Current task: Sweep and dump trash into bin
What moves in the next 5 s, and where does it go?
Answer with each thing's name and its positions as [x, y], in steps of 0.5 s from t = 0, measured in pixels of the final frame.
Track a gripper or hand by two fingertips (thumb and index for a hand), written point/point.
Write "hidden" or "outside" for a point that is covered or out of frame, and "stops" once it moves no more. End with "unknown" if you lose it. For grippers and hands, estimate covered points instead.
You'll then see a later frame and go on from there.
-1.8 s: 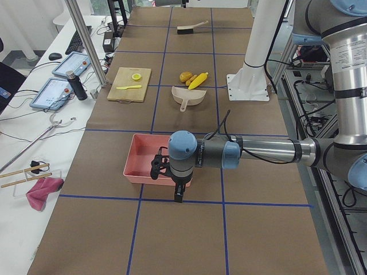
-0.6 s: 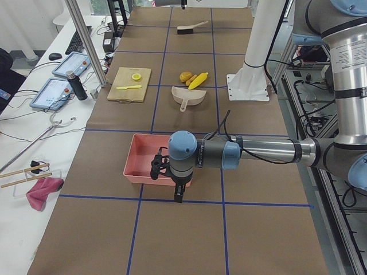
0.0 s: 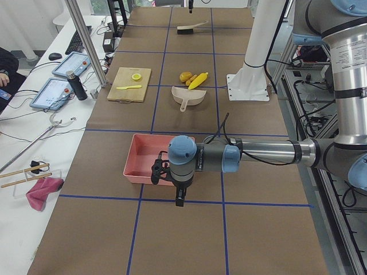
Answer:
beige hand brush with black bristles: [189, 28] [189, 28] [189, 28] [189, 28] [188, 28] [188, 34] [187, 42] [186, 50] [190, 56] [193, 62] [195, 68]
seated person's hand: [9, 80]/[6, 85] [27, 83]/[25, 88] [29, 83]/[27, 89] stops
robot's left gripper: [181, 202]/[184, 181] [182, 205]/[185, 184] [175, 186]/[181, 166] [165, 147]/[177, 133] [161, 113]/[174, 104] [163, 102]/[178, 95] [177, 90]/[192, 86] [178, 86]/[192, 88] [175, 96]/[189, 97] [176, 99]/[189, 100] [177, 101]/[190, 102]
robot's right gripper: [191, 14]/[192, 10] [200, 22]/[200, 18] [203, 26]/[203, 21] [205, 28]/[204, 23] [205, 27]/[204, 26] [203, 28]/[202, 26] [200, 39]/[200, 37] [203, 49]/[203, 48] [208, 55]/[208, 53] [212, 61]/[212, 59] [214, 66]/[214, 64]

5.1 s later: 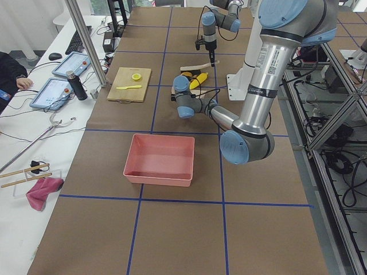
beige hand brush with black bristles: [196, 69] [196, 74] [197, 78] [198, 80] [204, 74] [209, 68] [214, 63] [218, 66] [216, 67] [215, 69] [212, 72]
yellow toy corn cob: [198, 81] [200, 83] [202, 84] [204, 85] [205, 85] [205, 84] [206, 84] [206, 84] [206, 84] [205, 85] [203, 87]
brown toy potato: [185, 77] [183, 82] [181, 87] [180, 91] stops
robot's right gripper: [214, 67]/[214, 65] [214, 74]/[214, 72] [215, 79]/[215, 77] [213, 80]/[213, 78] [216, 67]/[216, 65] [225, 57]/[225, 55] [234, 59]/[233, 56] [238, 60]/[237, 57] [237, 61]/[236, 58] [234, 61]/[233, 59] [229, 67]/[228, 64]

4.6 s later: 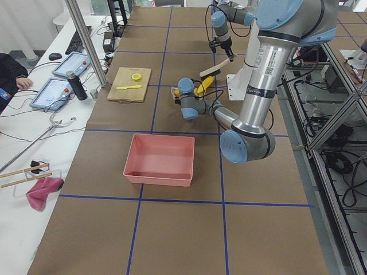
beige hand brush with black bristles: [214, 69] [211, 73] [208, 76] [203, 78] [195, 77] [188, 66] [183, 49] [185, 39] [186, 30] [188, 26] [189, 26]
yellow toy corn cob: [205, 85] [203, 87] [201, 89] [199, 90] [199, 90] [198, 90] [198, 90] stops
robot's right gripper: [233, 62]/[232, 60] [228, 67]/[227, 65] [225, 71]/[223, 69] [222, 73]/[221, 71] [216, 73]/[215, 71] [206, 63]/[206, 61] [201, 43]/[201, 41] [198, 29]/[197, 27] [202, 24]/[202, 23] [205, 22]/[205, 21] [205, 23]/[205, 22]

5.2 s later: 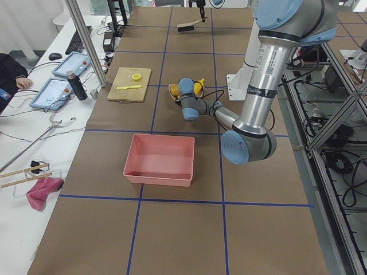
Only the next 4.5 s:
beige dustpan: [186, 95] [183, 87] [175, 91] [164, 101] [157, 117] [155, 133] [152, 148] [144, 154] [133, 147] [131, 145]
yellow toy corn cob: [197, 87] [194, 80] [187, 81] [176, 86] [171, 97] hidden hidden hidden hidden hidden
brown toy potato: [176, 91] [173, 83] [164, 86] [153, 95] [147, 111] [145, 125] [143, 140] [140, 145] [140, 142] [150, 160]
tan toy ginger root: hidden [178, 84] [172, 90] [163, 100] [158, 115] [154, 131] [151, 147] [149, 158] [150, 159] hidden
seated person's hand: [30, 82]/[29, 88] [30, 82]/[29, 88] [25, 81]/[23, 86] [16, 78]/[15, 83] outside outside outside outside outside outside
robot's left gripper: [185, 105]/[189, 105] [183, 99]/[187, 99] [174, 99]/[179, 99] [167, 110]/[173, 109] [164, 130]/[170, 129] [164, 161]/[171, 160] [160, 180]/[167, 181] [141, 168]/[148, 171] [125, 160]/[131, 165] [120, 154]/[125, 160]
robot's right gripper: [205, 23]/[205, 22] [205, 23]/[205, 22] [205, 24]/[205, 21] [203, 23]/[203, 19] [194, 19]/[194, 15] [190, 12]/[190, 8] [187, 13]/[187, 7] [185, 12]/[185, 6] [181, 11]/[182, 4] [180, 8]/[181, 3]

